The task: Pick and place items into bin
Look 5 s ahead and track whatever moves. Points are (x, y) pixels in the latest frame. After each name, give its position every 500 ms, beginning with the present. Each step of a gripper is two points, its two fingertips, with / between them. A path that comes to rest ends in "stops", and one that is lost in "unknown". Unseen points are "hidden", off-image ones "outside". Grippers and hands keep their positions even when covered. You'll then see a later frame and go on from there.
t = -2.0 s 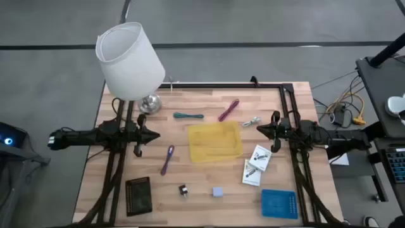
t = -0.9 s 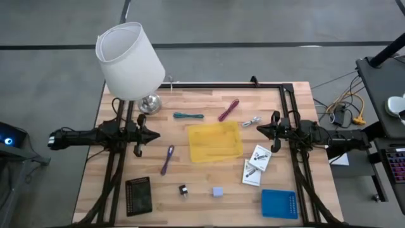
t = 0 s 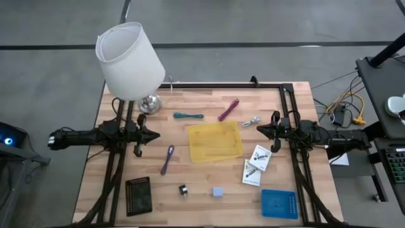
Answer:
robot's left gripper: (159, 135)/(159, 135) (159, 135)/(159, 135) (159, 135)/(159, 135) (159, 135)/(159, 135) (157, 131)/(157, 131) (152, 123)/(151, 124) (150, 119)/(149, 124) stops
robot's right gripper: (256, 128)/(256, 128) (256, 128)/(256, 128) (256, 128)/(256, 128) (256, 128)/(256, 128) (261, 121)/(261, 121) (265, 115)/(264, 114) (258, 118)/(259, 113) (253, 125)/(254, 120) (253, 129)/(254, 123) stops

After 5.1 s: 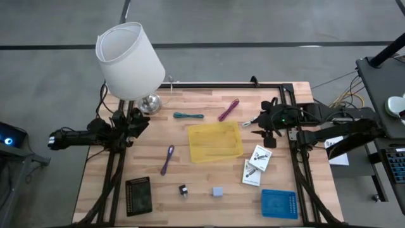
robot's right gripper: (251, 132)/(250, 124) (249, 135)/(249, 128) (249, 136)/(248, 128) (251, 138)/(250, 131) (252, 140)/(250, 133) (249, 142)/(247, 135) (254, 150)/(250, 143) (256, 154)/(252, 149) (257, 157)/(251, 153) (256, 159)/(252, 156) (255, 158)/(253, 157)

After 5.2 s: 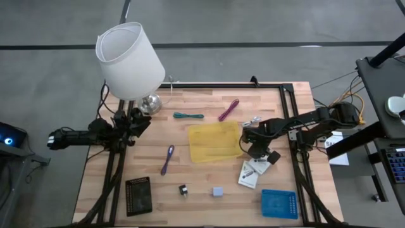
white product box: (261, 161) (258, 160) (264, 169) (276, 185) (281, 198) (280, 201) stops
robot's right gripper: (256, 157)/(255, 157) (254, 155)/(254, 155) (259, 161)/(259, 161) (275, 178)/(275, 178) (280, 193)/(280, 193) (280, 196)/(280, 196) (278, 194)/(278, 194) (279, 196)/(278, 192) (279, 199)/(276, 193) (257, 177)/(253, 171) (250, 170)/(245, 167)

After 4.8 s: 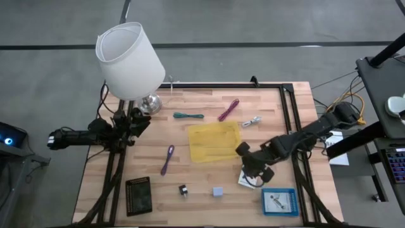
white product box: (249, 174) (249, 174) (250, 175) (251, 175) (252, 176) (254, 177) (257, 178) (257, 179) (261, 180) (269, 184) (275, 194)
robot's right gripper: (247, 169)/(243, 165) (248, 171)/(244, 169) (241, 169)/(237, 166) (244, 169)/(237, 165) (247, 171)/(242, 169) (249, 170)/(249, 170) (254, 170)/(254, 170) (254, 170)/(254, 170) (260, 172)/(260, 172) (271, 176)/(271, 176) (284, 192)/(284, 192)

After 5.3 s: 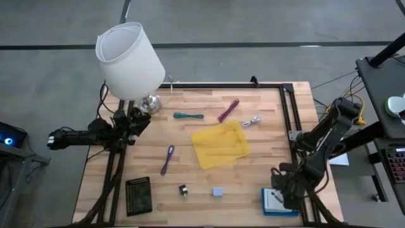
white coiled cable: (251, 122) (251, 122) (251, 122) (251, 122) (251, 122) (251, 122) (251, 122) (251, 122) (251, 122) (249, 118) (239, 115)
robot's right gripper: (281, 192)/(281, 192) (282, 194)/(281, 193) (277, 193)/(277, 188) (259, 153)/(260, 150) (259, 149)/(259, 147) (251, 135)/(251, 131) (252, 126)/(251, 119) (250, 124)/(248, 120) (251, 123)/(250, 121) (251, 119)/(251, 118) (236, 115)/(236, 115)

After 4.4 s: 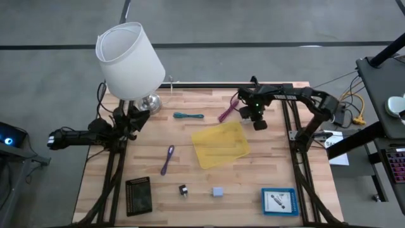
white coiled cable: (251, 120) (239, 112) (240, 124) (239, 132) (235, 135) (231, 137) stops
robot's right gripper: (252, 121)/(252, 121) (238, 114)/(238, 114) (236, 126)/(236, 126) (234, 133)/(235, 133) (233, 133)/(237, 132) (224, 116)/(226, 113) (228, 101)/(229, 96) (233, 109)/(231, 103) (233, 114)/(229, 107) (229, 113)/(226, 108) (229, 112)/(227, 109)

